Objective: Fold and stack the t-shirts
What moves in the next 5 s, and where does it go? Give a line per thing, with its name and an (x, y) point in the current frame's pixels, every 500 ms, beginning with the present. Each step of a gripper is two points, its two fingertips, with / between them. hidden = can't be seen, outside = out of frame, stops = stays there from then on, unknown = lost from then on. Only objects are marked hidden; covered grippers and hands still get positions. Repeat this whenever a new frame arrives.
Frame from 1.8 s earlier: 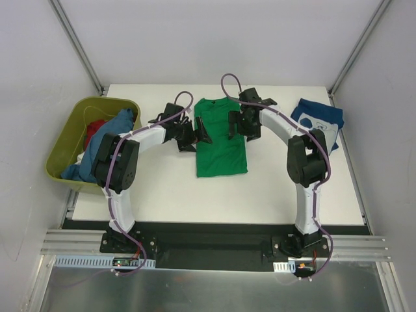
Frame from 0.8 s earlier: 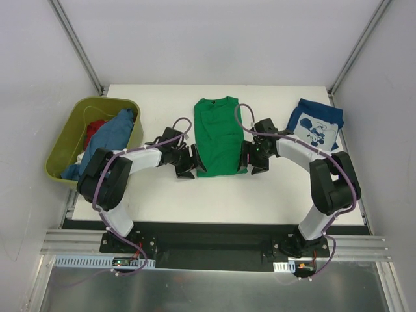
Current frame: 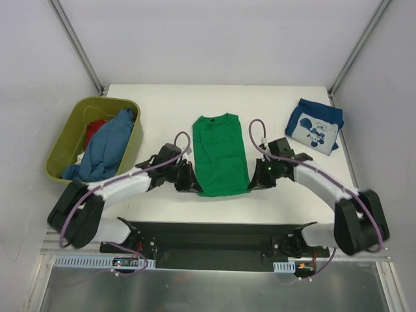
robot's left gripper: (202, 190)/(203, 190) (201, 175)/(201, 175) (190, 151)/(191, 151) (193, 145)/(194, 144) (188, 145)/(197, 137) (182, 141)/(193, 137) (192, 139)/(198, 138) (199, 141)/(200, 141) (203, 160)/(204, 160) (196, 145)/(197, 144) (190, 145)/(195, 140)
robot's right gripper: (249, 188)/(249, 188) (251, 172)/(251, 172) (240, 138)/(240, 138) (237, 131)/(237, 131) (228, 128)/(244, 133) (230, 132)/(246, 137) (225, 129)/(238, 132) (233, 138)/(233, 138) (240, 150)/(240, 150) (234, 138)/(234, 138) (231, 132)/(236, 134)

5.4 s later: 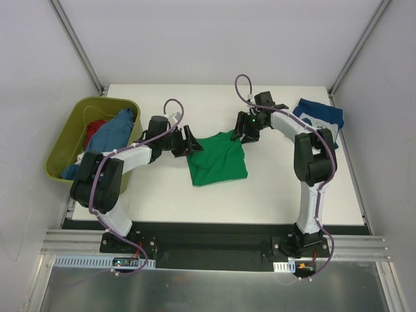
green t-shirt: (217, 159) (217, 159) (218, 161) (216, 164) (213, 165) (213, 165) (213, 165) (211, 164) (210, 162) (226, 146) (259, 120)
robot's left gripper: (193, 152)/(203, 148) (193, 164)/(201, 162) (199, 161)/(199, 161) (192, 164)/(193, 164) (187, 171)/(190, 169) (177, 165)/(193, 158) (186, 159)/(193, 156) (187, 157)/(187, 157) (188, 156)/(189, 156) (184, 149)/(198, 142) (180, 148)/(194, 143)
robot's right gripper: (232, 139)/(241, 142) (232, 143)/(243, 146) (234, 144)/(241, 146) (233, 141)/(241, 143) (229, 143)/(239, 146) (228, 147)/(242, 149) (228, 158)/(241, 160) (224, 159)/(235, 162) (224, 163)/(224, 163) (237, 147)/(237, 147) (278, 108)/(278, 108)

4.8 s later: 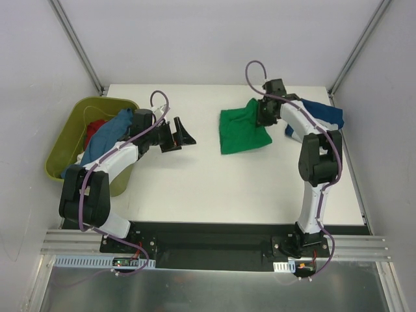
green t-shirt: (244, 128) (278, 109) (290, 107) (300, 103) (305, 122) (311, 124) (310, 113) (316, 125) (320, 129) stops
robot's right gripper: (259, 126)/(259, 126) (291, 104)/(291, 104) (302, 101)/(302, 101) (312, 94)/(313, 94) (323, 127)/(324, 127) (326, 125)/(327, 125) (319, 104)/(321, 104) (335, 126)/(337, 127) (331, 126)/(349, 133) (335, 108)/(360, 115) (321, 128)/(338, 137)

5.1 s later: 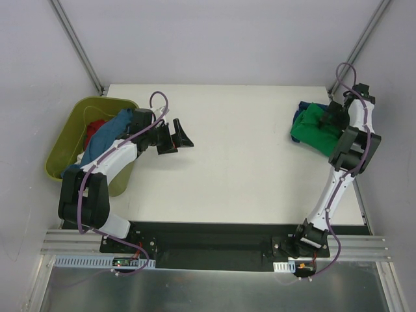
green t-shirt: (321, 129) (320, 129) (320, 129) (320, 129) (320, 128) (317, 124) (312, 120) (312, 120) (312, 119) (315, 112) (315, 112)
blue t-shirt with white print: (317, 127) (317, 127) (317, 127) (317, 127) (317, 126) (316, 123) (315, 120) (315, 120) (315, 120) hidden (318, 112)
robot's right gripper: (321, 127)/(338, 137) (321, 103)/(342, 109) (306, 104)/(323, 109) (305, 111)/(314, 114) (312, 110)/(312, 110) (319, 90)/(319, 90) (292, 107)/(299, 105) (302, 85)/(323, 87) (303, 112)/(322, 112) (307, 105)/(325, 106) (311, 93)/(331, 96)

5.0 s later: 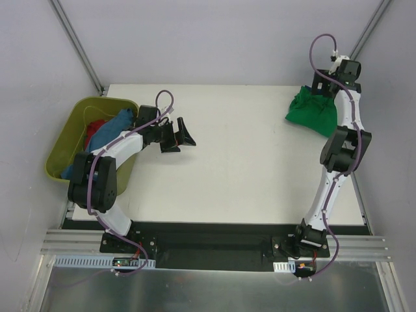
green t-shirt: (315, 112) (315, 113) (316, 113) (304, 129) (288, 146) stops
blue t-shirt with white print: (318, 112) (319, 112) (319, 112) (309, 127) (294, 143) stops
robot's left gripper: (181, 149)/(196, 143) (181, 149)/(196, 143) (181, 149)/(196, 143) (177, 152)/(192, 148) (175, 154)/(190, 151) stops
robot's right gripper: (313, 91)/(333, 93) (323, 92)/(342, 97) (314, 117)/(332, 122) (302, 136)/(321, 140) (291, 142)/(311, 147) (300, 137)/(315, 141) (318, 132)/(318, 132) (310, 141)/(317, 144) (307, 121)/(326, 125) (281, 123)/(294, 122) (283, 123)/(283, 123)

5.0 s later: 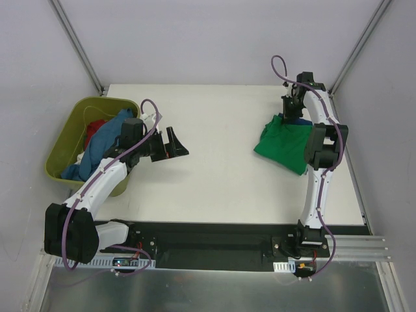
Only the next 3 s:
green t-shirt: (287, 144) (287, 141) (287, 140) (287, 140) (287, 140) (287, 138) (288, 134)
blue t-shirt with white print: (293, 141) (292, 140) (291, 139) (291, 139) (291, 139) (292, 137) (292, 133)
robot's left gripper: (173, 155)/(188, 152) (173, 156)/(188, 152) (172, 156)/(187, 152) (164, 156)/(181, 152) (158, 165)/(176, 158) (157, 166)/(175, 159) (153, 167)/(172, 160)
robot's right gripper: (283, 123)/(283, 123) (287, 112)/(287, 112) (279, 120)/(292, 120) (291, 106)/(313, 108) (278, 155)/(297, 162) (272, 150)/(290, 158) (279, 145)/(299, 153)

